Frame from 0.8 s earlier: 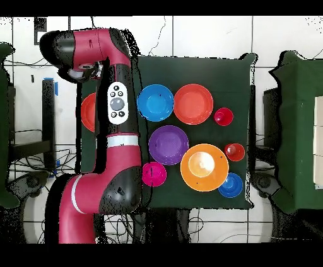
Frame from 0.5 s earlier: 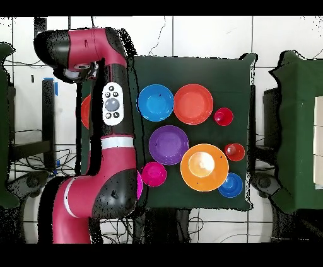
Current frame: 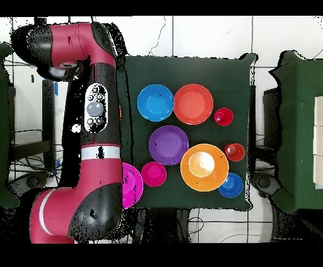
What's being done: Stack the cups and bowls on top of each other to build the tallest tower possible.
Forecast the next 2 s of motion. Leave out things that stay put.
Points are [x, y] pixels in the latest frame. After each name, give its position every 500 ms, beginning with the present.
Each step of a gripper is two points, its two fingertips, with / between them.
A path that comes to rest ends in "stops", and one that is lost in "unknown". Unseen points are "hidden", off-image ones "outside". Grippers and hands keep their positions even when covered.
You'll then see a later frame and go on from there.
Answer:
gripper: [82, 70]/[93, 73] [88, 69]/[99, 73] [99, 71]/[110, 76] [110, 72]/[121, 77] [122, 72]/[133, 76]

